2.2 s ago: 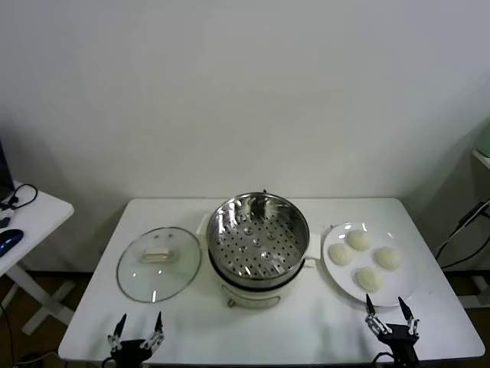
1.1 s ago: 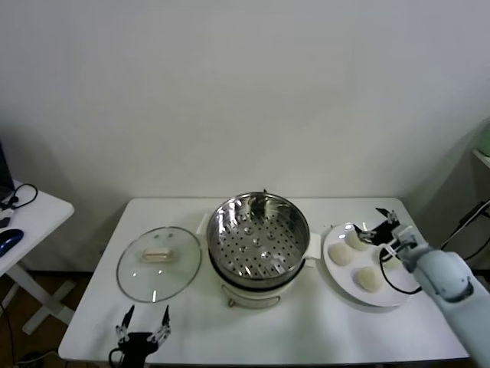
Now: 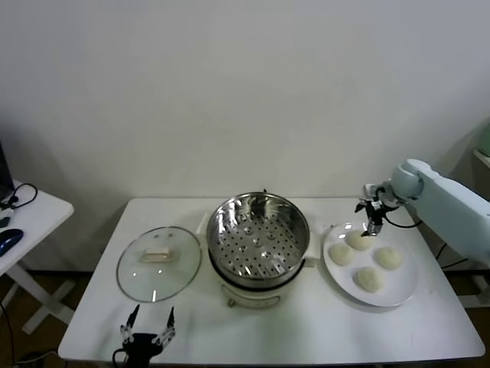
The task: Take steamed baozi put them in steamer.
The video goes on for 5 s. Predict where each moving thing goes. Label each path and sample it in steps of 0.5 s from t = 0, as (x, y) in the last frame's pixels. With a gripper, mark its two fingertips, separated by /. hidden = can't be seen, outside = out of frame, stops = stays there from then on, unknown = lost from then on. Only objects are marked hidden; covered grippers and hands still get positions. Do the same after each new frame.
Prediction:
white baozi: (359, 240) (359, 240) (358, 240) (349, 231) (322, 206) (295, 180) (272, 187) (261, 213) (259, 222) stops
robot's left gripper: (138, 307)/(171, 309) (134, 308)/(167, 308) (132, 308)/(165, 309) (131, 311)/(164, 311) (127, 313)/(161, 313) (127, 312)/(161, 312) (130, 307)/(164, 307) stops
robot's right gripper: (356, 215)/(361, 239) (358, 225)/(364, 248) (359, 229)/(364, 252) (357, 232)/(360, 249) (353, 207)/(357, 221) (296, 156)/(310, 171) (254, 190)/(274, 196) (250, 219)/(270, 221) (247, 221)/(268, 223) (244, 218)/(271, 221) (288, 188)/(313, 206)

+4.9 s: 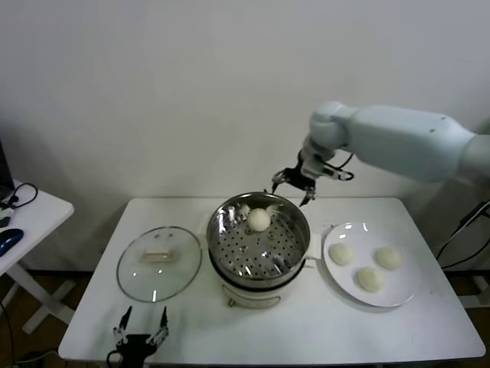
white baozi: (341, 254) (341, 254) (341, 254) (341, 254) (340, 253) (339, 248) (334, 222) (293, 189) (244, 216) (236, 235) (235, 235)
robot's right gripper: (279, 192)/(305, 208) (334, 204)/(347, 232) (347, 232)/(353, 259) (344, 240)/(347, 267) (339, 242)/(341, 267) (340, 244)/(341, 263) (335, 212)/(338, 232) (283, 177)/(286, 200) (240, 213)/(244, 235) (232, 230)/(238, 250) (228, 228)/(236, 255)

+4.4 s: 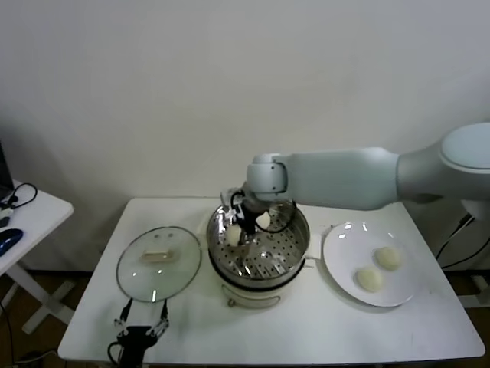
white baozi: (370, 279) (370, 279) (370, 279) (370, 279) (370, 279) (370, 279) (359, 269) (330, 243) (301, 218) (275, 223) (262, 258)
robot's left gripper: (130, 301)/(164, 301) (130, 301)/(163, 301) (130, 302)/(163, 302) (131, 303)/(164, 303) (133, 306)/(166, 306) (136, 308)/(169, 308) (135, 308)/(168, 308) (136, 311)/(168, 311) (135, 311)/(168, 311) (133, 308)/(166, 308) (132, 305)/(165, 305)
robot's right gripper: (233, 228)/(239, 249) (227, 228)/(234, 253) (262, 204)/(271, 233) (359, 213)/(370, 242) (376, 253)/(385, 282) (371, 266)/(378, 294) (373, 270)/(378, 292) (366, 257)/(370, 275) (327, 185)/(340, 204) (268, 214)/(289, 225) (255, 253)/(275, 259)

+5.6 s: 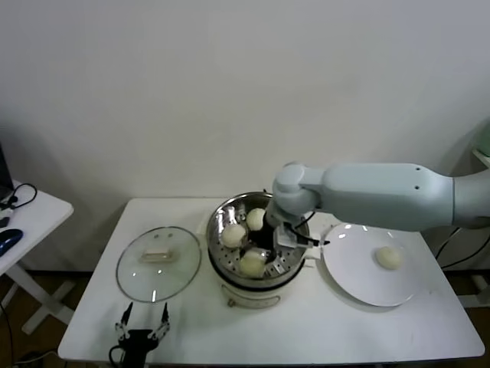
white baozi: (388, 258) (388, 258) (388, 258) (388, 258) (387, 257) (380, 254) (350, 237) (321, 221) (294, 214) (280, 238) (278, 240)
robot's right gripper: (241, 261)/(265, 267) (269, 217)/(298, 235) (369, 200)/(383, 228) (390, 225)/(397, 252) (391, 242)/(397, 268) (383, 247)/(389, 269) (384, 242)/(388, 255) (346, 191)/(352, 204) (293, 207)/(300, 222) (278, 234)/(285, 248) (272, 231)/(284, 254)

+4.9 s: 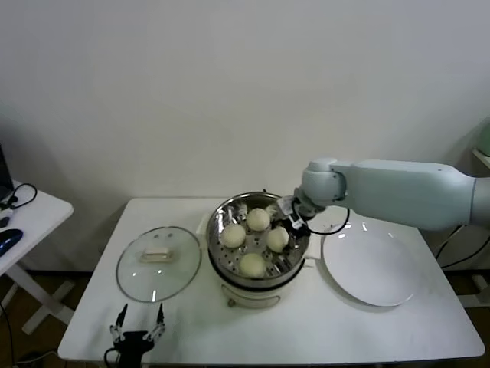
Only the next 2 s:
robot's left gripper: (126, 306)/(159, 305) (125, 304)/(159, 303) (134, 299)/(167, 299) (147, 294)/(180, 296) (151, 293)/(184, 295)
robot's right gripper: (273, 233)/(283, 252) (284, 209)/(296, 238) (313, 150)/(303, 179) (342, 136)/(316, 155) (387, 201)/(356, 207)

